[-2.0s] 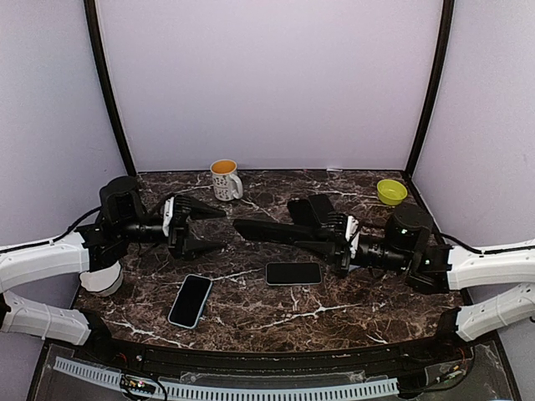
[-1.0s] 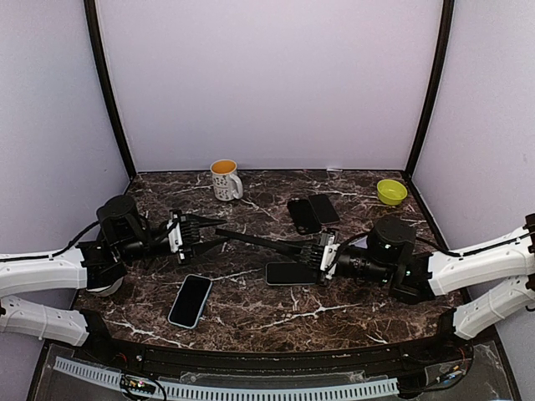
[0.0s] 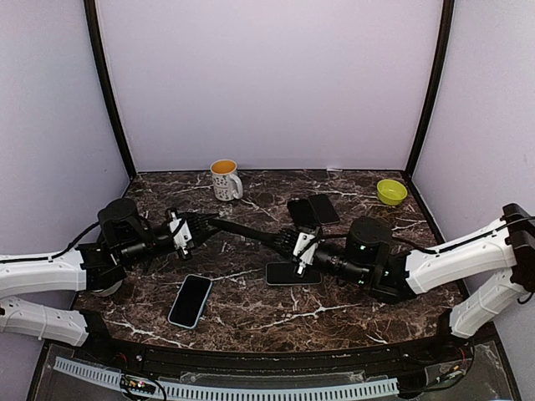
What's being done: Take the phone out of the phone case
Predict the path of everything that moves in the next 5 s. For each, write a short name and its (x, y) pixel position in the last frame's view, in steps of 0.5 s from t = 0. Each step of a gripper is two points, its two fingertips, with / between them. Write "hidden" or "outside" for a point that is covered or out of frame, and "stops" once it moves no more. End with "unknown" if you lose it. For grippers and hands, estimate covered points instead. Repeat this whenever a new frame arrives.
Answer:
black phone: (247, 232) (243, 232) (238, 228) (236, 222) (235, 204) (236, 216) (260, 221) (265, 230) (269, 234) (296, 181) (304, 157)
black phone case: (247, 232) (243, 232) (238, 228) (236, 222) (235, 204) (236, 216) (260, 221) (265, 230) (269, 234) (296, 181) (304, 157)
robot's left gripper: (218, 215)/(222, 226) (215, 215)/(219, 225) (209, 210)/(214, 220) (204, 204)/(209, 213) (199, 187)/(205, 195) (188, 177)/(201, 190) (180, 170)/(196, 185) (198, 185)/(211, 204) (205, 191)/(215, 209) (206, 166)/(210, 179) (222, 161)/(225, 155)
robot's right gripper: (262, 243)/(263, 238) (257, 243)/(259, 239) (249, 238)/(251, 234) (242, 231)/(245, 228) (240, 210)/(243, 208) (241, 227)/(244, 225) (274, 229)/(277, 226) (282, 231)/(284, 227) (284, 240)/(285, 236) (313, 185)/(316, 183) (315, 166)/(317, 168)

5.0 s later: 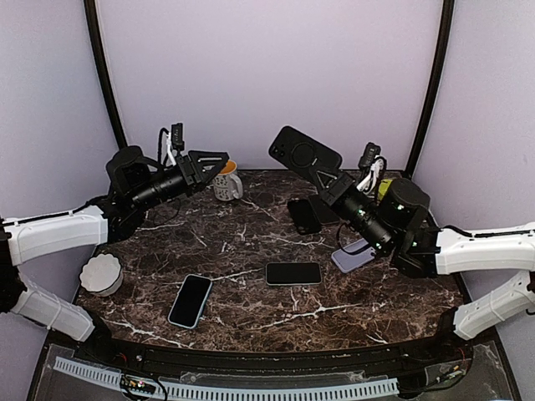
black phone: (305, 155) (281, 170) (277, 172) (274, 172) (273, 170) (281, 169) (288, 191) (275, 230) (270, 230) (267, 227) (265, 221)
black phone case: (305, 155) (281, 170) (277, 172) (274, 172) (273, 170) (281, 169) (288, 191) (275, 230) (270, 230) (267, 227) (265, 221)
robot's left gripper: (224, 163)/(226, 156) (237, 164)/(238, 156) (242, 168)/(244, 159) (242, 168)/(243, 159) (238, 167)/(240, 158) (237, 162)/(240, 153) (207, 169)/(214, 166) (208, 177)/(217, 177) (218, 195)/(226, 190) (228, 213)/(238, 207) (234, 211)/(242, 202)
robot's right gripper: (313, 167)/(314, 169) (291, 180)/(292, 182) (285, 181)/(287, 183) (283, 181)/(285, 182) (284, 181)/(286, 182) (287, 178)/(290, 179) (303, 192)/(306, 190) (292, 242)/(293, 237) (287, 238)/(288, 234) (284, 234)/(285, 231) (282, 230)/(282, 226)

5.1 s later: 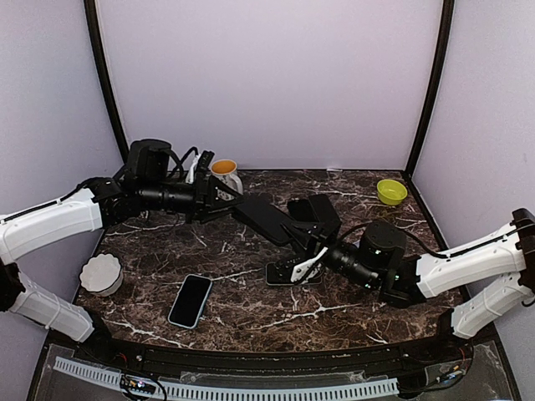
black phone: (265, 219) (264, 216) (262, 212) (267, 207) (264, 197) (255, 191) (244, 189) (236, 216) (229, 250) stops
black phone case: (265, 219) (264, 216) (262, 212) (267, 207) (264, 197) (255, 191) (244, 189) (236, 216) (229, 250) stops
robot's left gripper: (236, 209)/(243, 200) (244, 204)/(249, 196) (247, 198)/(249, 194) (253, 192)/(254, 189) (249, 181)/(250, 178) (237, 162)/(238, 160) (232, 165)/(234, 166) (236, 215)/(236, 218) (231, 254)/(230, 258) stops
robot's right gripper: (282, 229)/(283, 225) (279, 226)/(280, 223) (278, 223)/(279, 220) (270, 227)/(280, 199) (266, 221)/(290, 181) (269, 239)/(295, 199) (278, 234)/(304, 200) (293, 230)/(316, 195) (279, 242)/(290, 205) (248, 249)/(255, 223) (229, 244)/(236, 225)

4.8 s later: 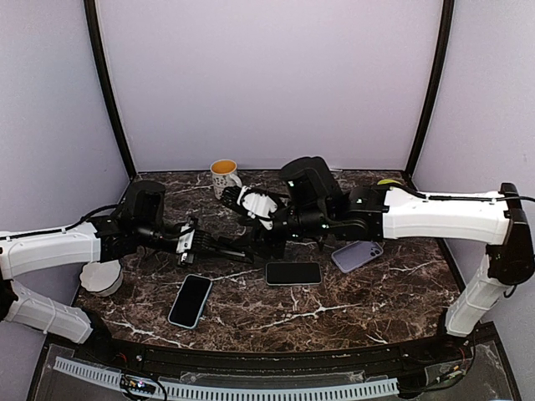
black phone: (227, 250) (224, 248) (223, 247) (219, 235) (215, 222) (213, 212) (215, 208) (219, 210) (229, 216) (234, 213) (235, 223)
black phone case: (227, 250) (224, 248) (223, 247) (249, 240) (274, 232) (312, 234) (346, 239) (340, 231) (336, 238) stops
robot's left gripper: (231, 251)/(230, 255) (230, 251)/(229, 255) (228, 249)/(228, 253) (226, 245)/(225, 249) (207, 213)/(208, 218) (210, 206)/(211, 210) (211, 200)/(212, 204) (211, 199)/(212, 203) (224, 203)/(225, 206) (222, 194)/(224, 195) (219, 206)/(221, 206)
robot's right gripper: (232, 246)/(239, 224) (230, 247)/(235, 232) (233, 245)/(235, 241) (233, 241)/(235, 237) (279, 242)/(281, 239) (320, 225)/(324, 224) (371, 219)/(374, 220) (350, 212)/(352, 214) (355, 224)/(363, 227) (358, 206)/(370, 210) (349, 214)/(363, 217)

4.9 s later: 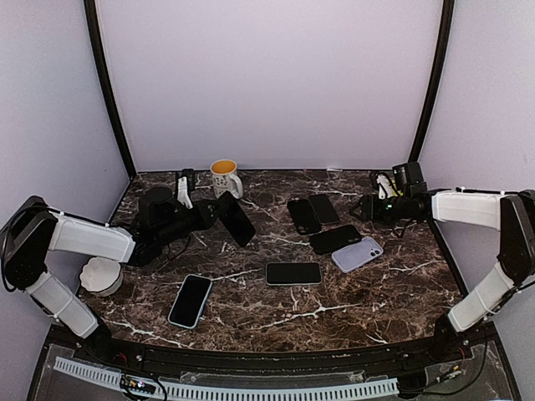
black phone: (235, 219) (233, 238) (234, 250) (235, 257) stops
phone in light blue case: (191, 301) (191, 301) (191, 301) (191, 301) (191, 301) (191, 301) (192, 301) (195, 302) (220, 277) (250, 247) (273, 246)
robot's left gripper: (221, 203)/(223, 203) (218, 223)/(219, 222) (214, 235)/(222, 229) (195, 228)/(220, 221) (168, 249)/(199, 247) (166, 293)/(199, 299) (171, 307)/(202, 315) (175, 307)/(205, 319) (181, 298)/(205, 310) (220, 250)/(239, 270) (252, 231)/(264, 250)
robot's right gripper: (351, 212)/(364, 215) (347, 216)/(361, 219) (345, 219)/(359, 222) (346, 217)/(361, 219) (346, 217)/(361, 220) (340, 219)/(363, 222) (341, 219)/(364, 223) (342, 219)/(365, 223) (340, 226)/(362, 231) (315, 238)/(330, 246) (300, 234)/(312, 247)

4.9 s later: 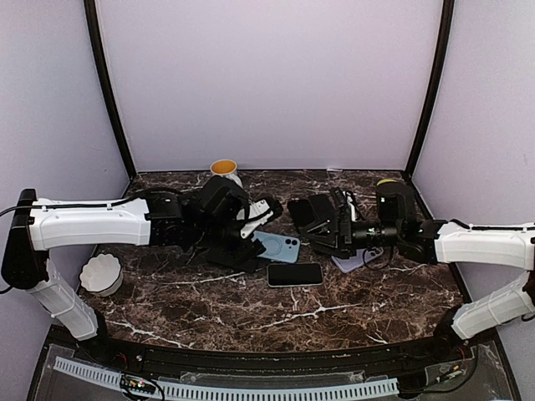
phone in light blue case: (273, 246) (273, 245) (273, 245) (273, 245) (274, 244) (275, 241) (277, 232) (285, 216) (286, 227) (279, 235) (272, 251)
robot's left gripper: (252, 232)/(263, 250) (237, 232)/(254, 260) (255, 222)/(257, 252) (269, 229)/(265, 255) (269, 229)/(267, 254) (268, 233)/(267, 250) (269, 230)/(269, 248) (277, 206)/(277, 230) (276, 220)/(277, 243) (272, 230)/(269, 247) (265, 252)/(259, 265)
robot's right gripper: (301, 234)/(312, 246) (295, 239)/(320, 239) (311, 243)/(338, 241) (323, 246)/(349, 244) (320, 246)/(345, 245) (320, 247)/(344, 246) (321, 239)/(345, 242) (315, 224)/(336, 237) (332, 227)/(349, 213) (328, 275)/(336, 227) (320, 274)/(325, 224)

